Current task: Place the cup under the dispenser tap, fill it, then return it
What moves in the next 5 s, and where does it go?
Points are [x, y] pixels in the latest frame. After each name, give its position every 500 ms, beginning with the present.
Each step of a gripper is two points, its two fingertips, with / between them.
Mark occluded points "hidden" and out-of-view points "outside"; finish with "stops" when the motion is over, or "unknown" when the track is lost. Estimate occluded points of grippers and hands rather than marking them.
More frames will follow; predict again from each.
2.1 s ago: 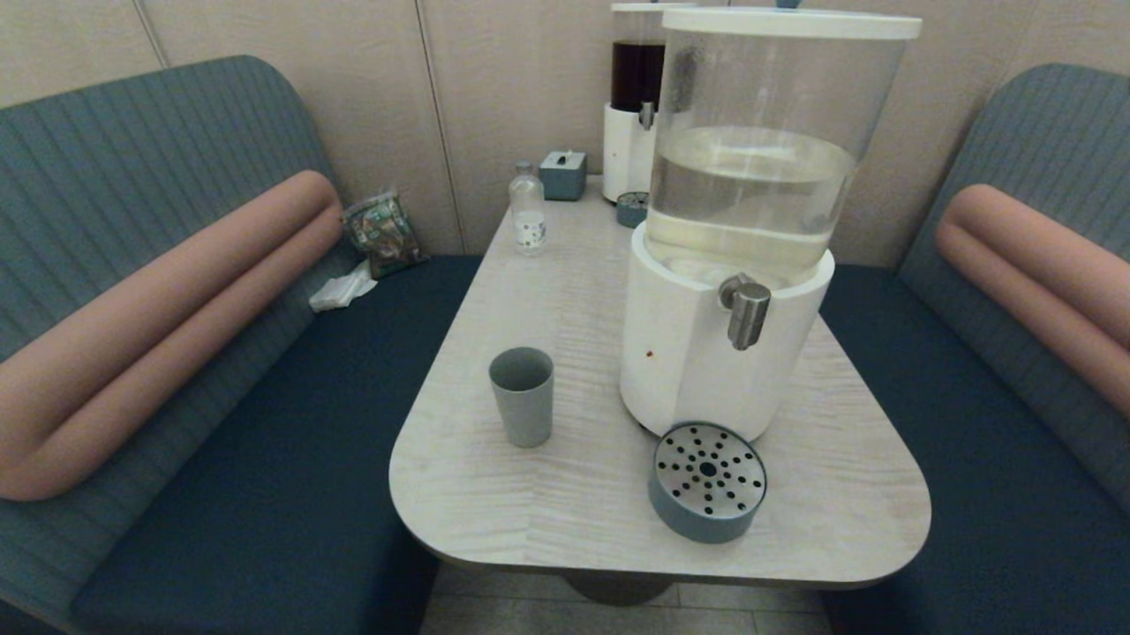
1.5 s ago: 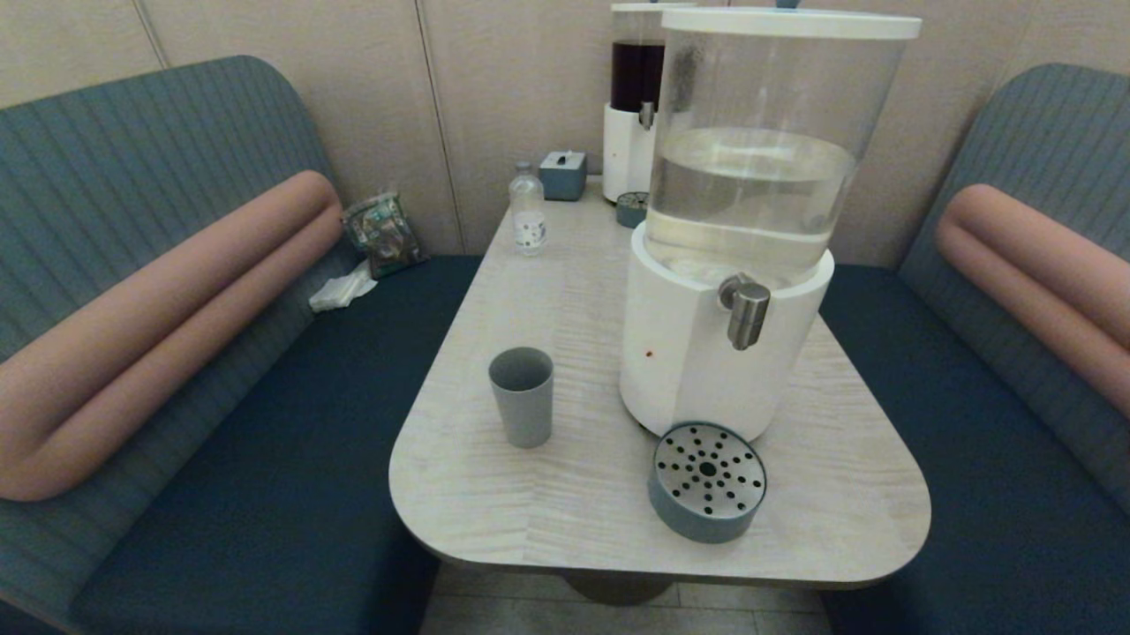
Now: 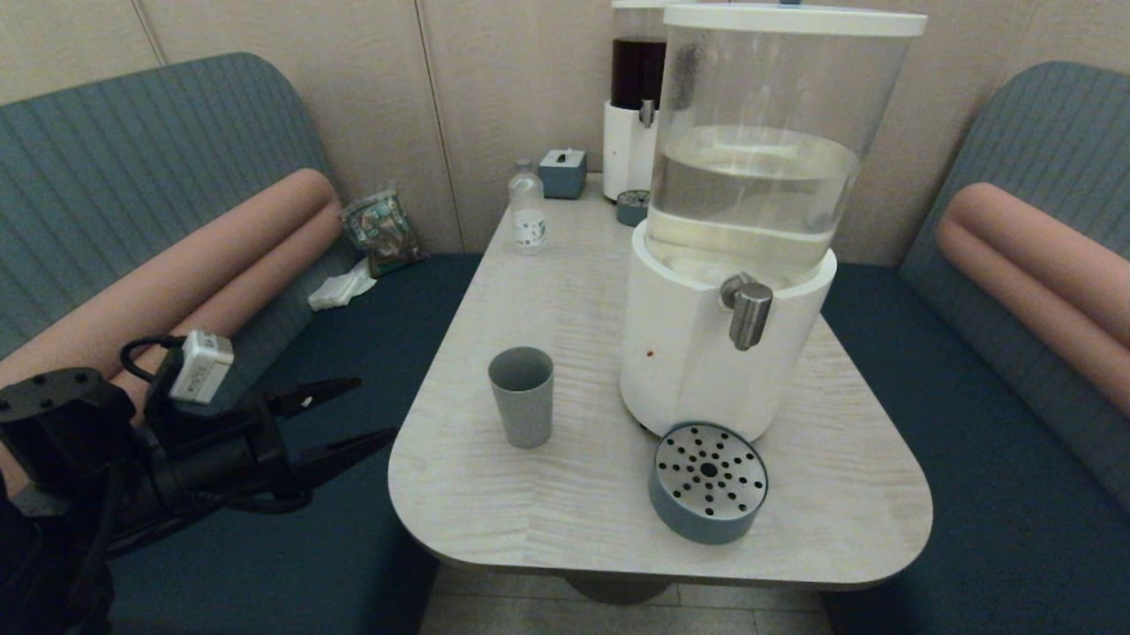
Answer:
grey cup: [523, 395] [523, 395] [523, 395] [523, 395] [523, 395] [525, 396] [536, 393] [567, 387] [632, 399] [680, 411] [697, 420]
left gripper: [397, 430]/[362, 379] [434, 442]/[405, 394] [487, 420]/[459, 371] [534, 423]/[503, 373] [553, 411]/[524, 372] [556, 401]/[530, 374] [568, 399]/[541, 369] [604, 398]/[574, 360] [670, 411]/[636, 369] [719, 422]/[684, 379] [736, 430]/[703, 388]

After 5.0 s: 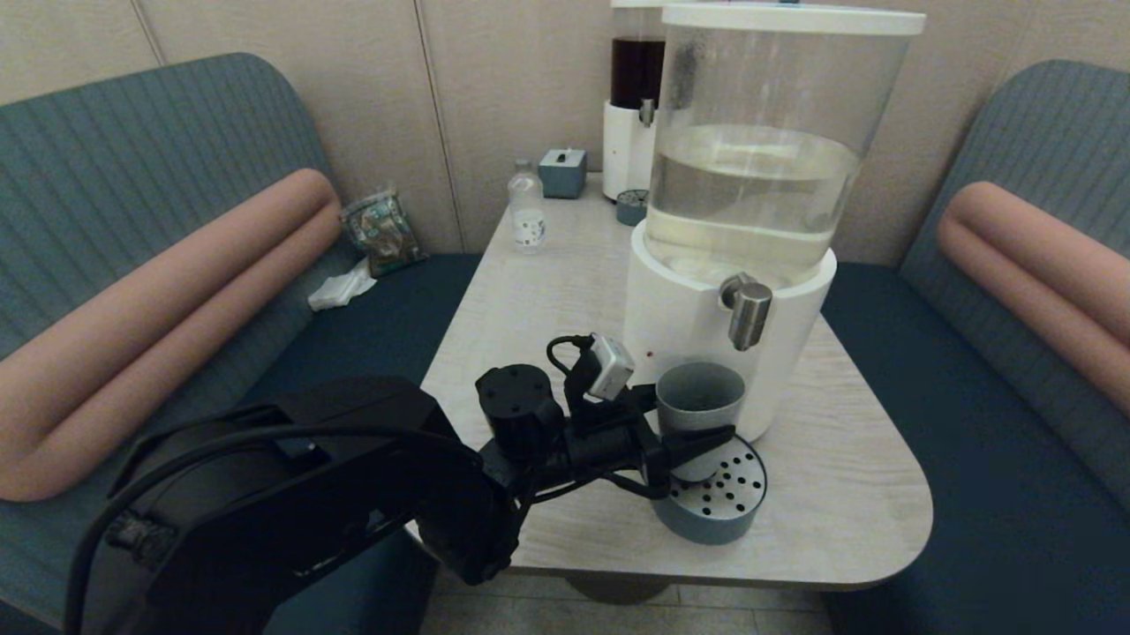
grey cup: [697, 420] [709, 418] [714, 420] [718, 423] [722, 425] [727, 428] [729, 435] stops
left gripper: [736, 430]/[703, 388] [746, 430]/[713, 388] [751, 432]/[718, 390] [756, 434]/[723, 393] [762, 453]/[724, 402] [769, 477]/[724, 412] [752, 485]/[699, 415] [714, 458]/[656, 389] outside outside outside

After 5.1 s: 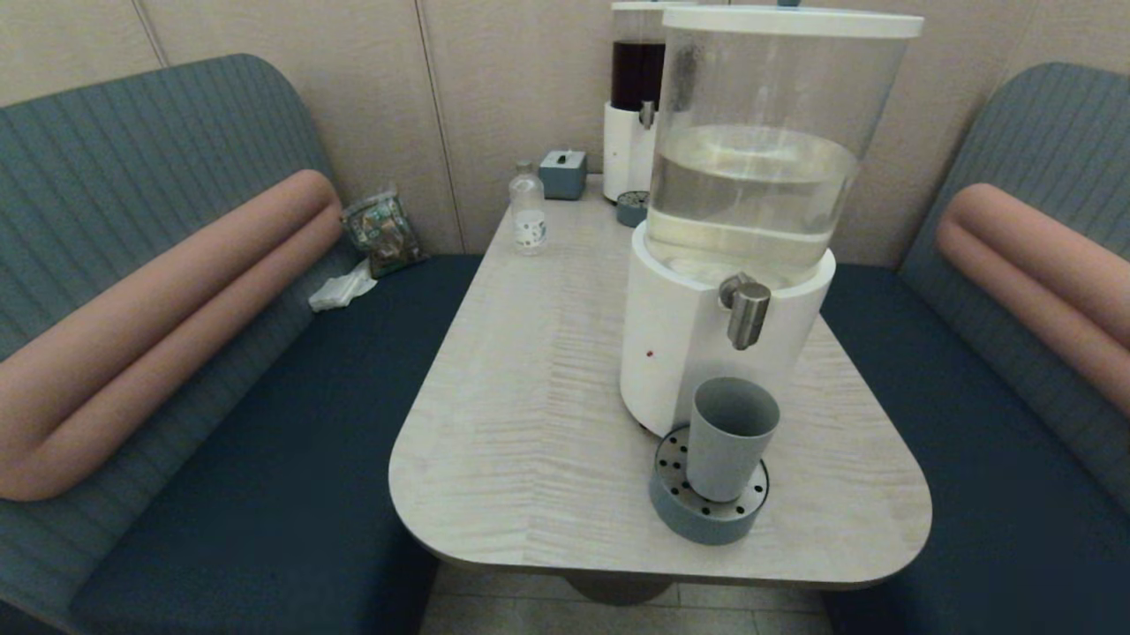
right gripper: outside outside outside outside outside outside [986, 274]/[983, 265] [889, 281]/[886, 274] [811, 276]/[807, 269] [760, 284]/[756, 277] [744, 282]/[740, 275]

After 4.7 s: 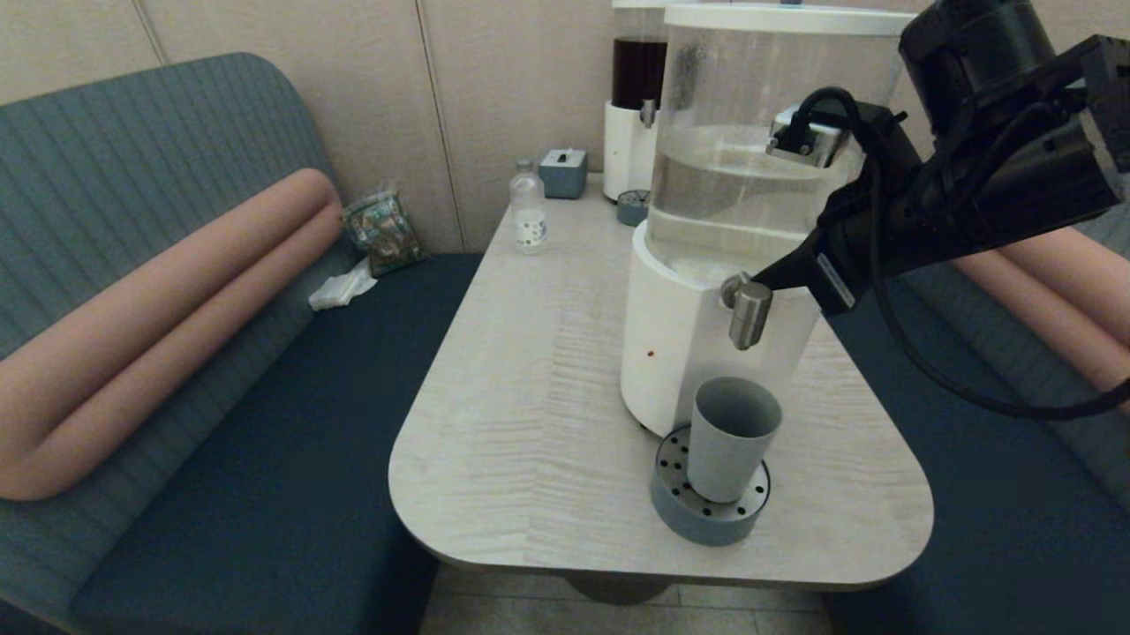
metal dispenser tap: [747, 310] [743, 309] [740, 309] [738, 307] [740, 304] [745, 286] [744, 297] stops
right gripper: [749, 286]/[745, 279] [741, 280]/[738, 273] [736, 280]/[733, 273] [710, 275]/[706, 268] [712, 271]/[708, 264] [742, 240]/[738, 233] [796, 240]/[792, 233] [843, 243]/[840, 236] [992, 234]/[989, 225] [1096, 228]/[1093, 217] outside

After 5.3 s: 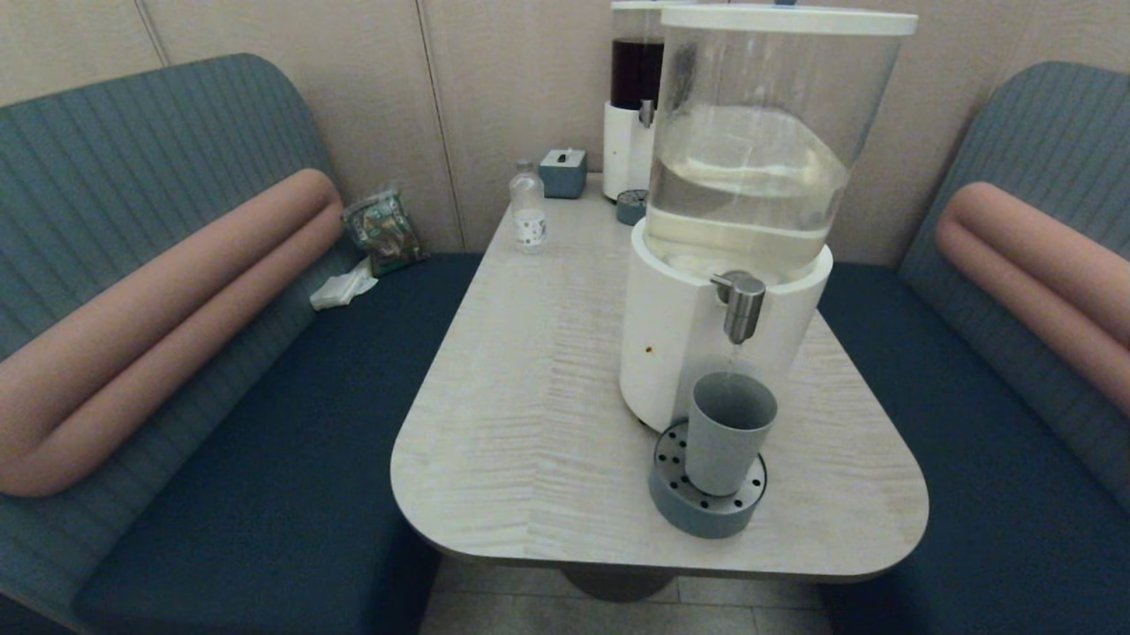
right gripper: outside [1066, 240]/[1063, 229] [930, 230]/[927, 220] [793, 244]/[789, 234] [737, 265]/[733, 255] [709, 275]/[705, 266] [703, 282]/[700, 273] stops

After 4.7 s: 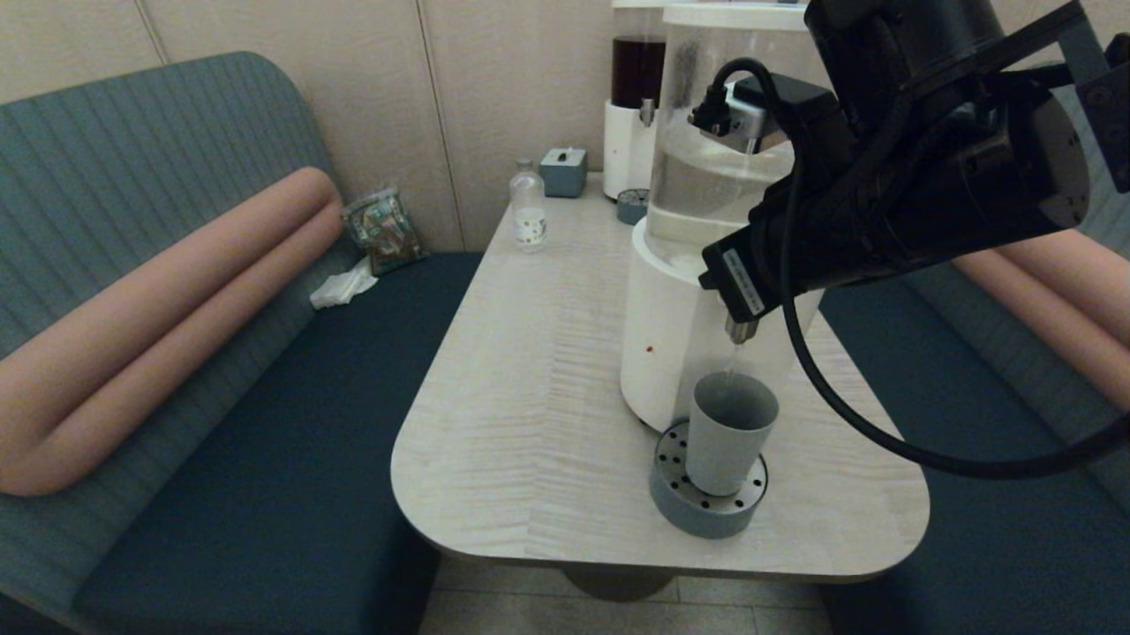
right gripper: [701, 284]/[697, 277] [705, 284]/[701, 277] [707, 283]/[704, 276] [705, 285]/[702, 278] [705, 287]/[702, 280] [710, 285]/[707, 278] [717, 282]/[713, 275] [724, 276]/[720, 268] [720, 254]/[717, 247] [897, 190]/[894, 180] outside

